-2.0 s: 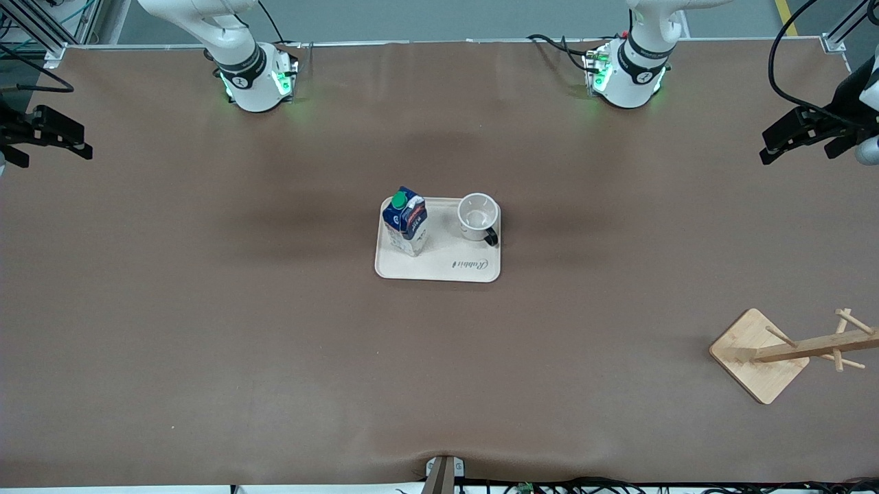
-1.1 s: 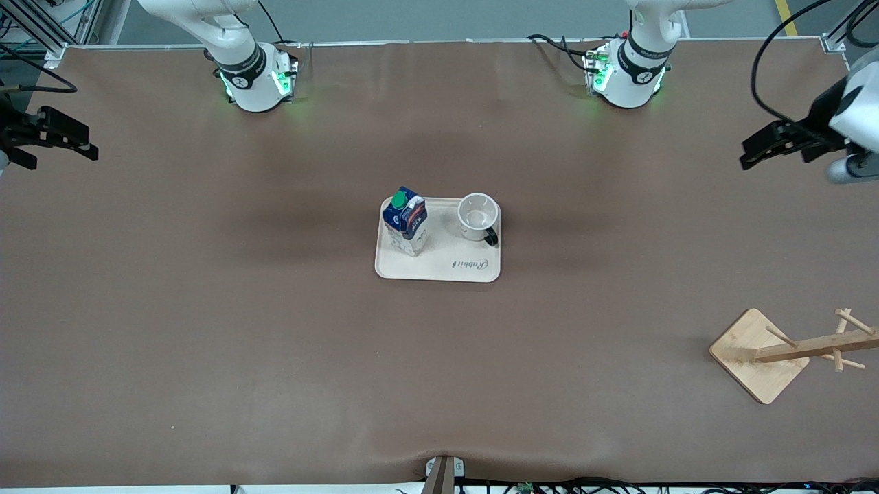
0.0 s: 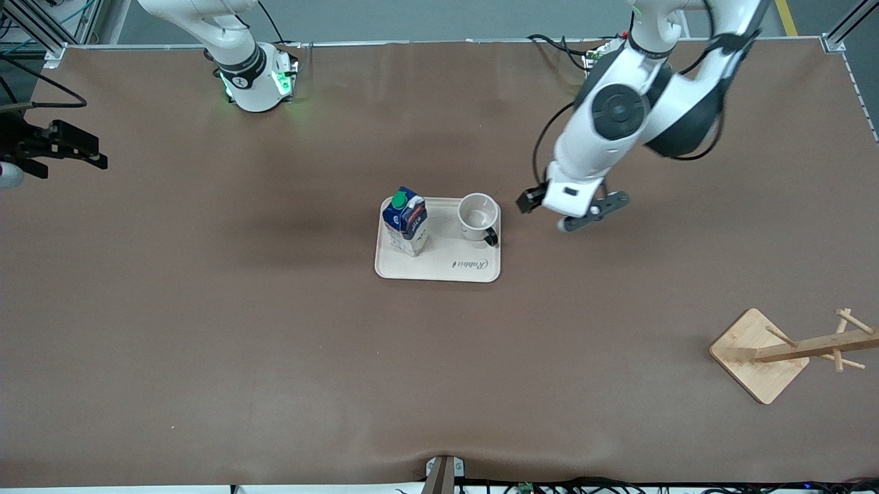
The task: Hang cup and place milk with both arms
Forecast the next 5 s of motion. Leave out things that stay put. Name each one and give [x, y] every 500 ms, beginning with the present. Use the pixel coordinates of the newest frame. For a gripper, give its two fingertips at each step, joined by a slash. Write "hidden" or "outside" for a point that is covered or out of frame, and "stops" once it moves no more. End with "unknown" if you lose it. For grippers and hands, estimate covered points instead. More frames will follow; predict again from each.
white smiley mug: [478, 217] [478, 217] [478, 217] [473, 224] [488, 227] [565, 242] [645, 246] [727, 246] [793, 250] [814, 263] [826, 267]
robot's left gripper: [529, 208]/[566, 190] [490, 217]/[517, 198] [476, 214]/[497, 196] [480, 207]/[485, 203] [500, 210]/[502, 209] [576, 226]/[579, 225] [673, 227]/[676, 226] [753, 232]/[757, 231] [823, 243]/[828, 243] [855, 258]/[860, 258] [878, 265]/outside
robot's right gripper: [50, 173]/[105, 164] [55, 175]/[110, 166] [58, 176]/[112, 166] [73, 187]/[124, 178] [106, 188]/[156, 174] [114, 189]/[163, 181] [192, 198]/[233, 205] [299, 181]/[334, 203] [364, 171]/[394, 196] [381, 179]/[407, 206] [383, 188]/[407, 216]

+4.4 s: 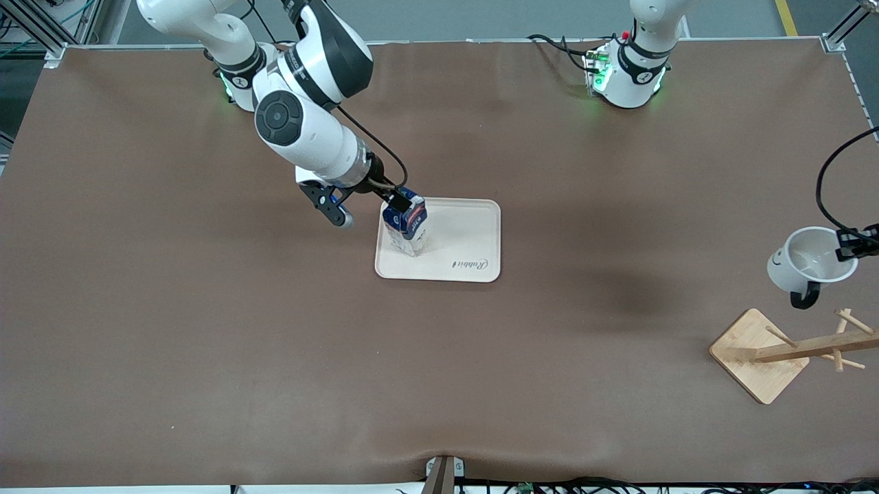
white smiley mug: [810, 262] [822, 266] [834, 270] [826, 275] [820, 279] [835, 282] [836, 293] [828, 310] [828, 312] [820, 325] [821, 322]
blue and white milk carton: [405, 222] [405, 222] [405, 222] [405, 222] [410, 207] [335, 210] [274, 219] [234, 227] [206, 230] [194, 222] [198, 217]
robot's left gripper: [841, 255]/[845, 255] [878, 263]/outside outside [858, 271]/[862, 271] [847, 276]/[852, 276] [868, 279]/[873, 279] outside [871, 288]/outside [803, 281]/[849, 270] [774, 269]/[823, 259] [780, 249]/[832, 240]
robot's right gripper: [379, 178]/[407, 204] [379, 186]/[403, 215] [392, 195]/[417, 222] [387, 200]/[412, 225] [405, 188]/[419, 205] [316, 188]/[333, 203] [211, 214]/[233, 221] [173, 226]/[196, 228] [171, 227]/[193, 226] [158, 219]/[179, 219] [156, 216]/[188, 216]

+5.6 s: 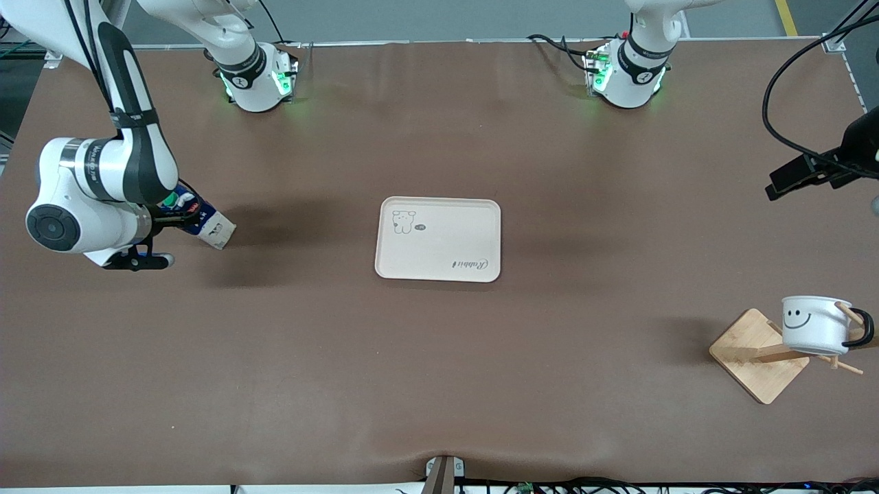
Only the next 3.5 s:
robot's left gripper: [771, 196]/[828, 185] [771, 169]/[828, 158] [776, 164]/[833, 154] [786, 162]/[845, 153] [770, 158]/[829, 153] [757, 152]/[817, 150] [755, 142]/[814, 140] [759, 137]/[818, 134]
robot's right gripper: [153, 216]/[193, 216] [140, 230]/[182, 231] [95, 253]/[141, 254] [50, 178]/[109, 176] [74, 163]/[130, 158] [65, 167]/[122, 158] stops

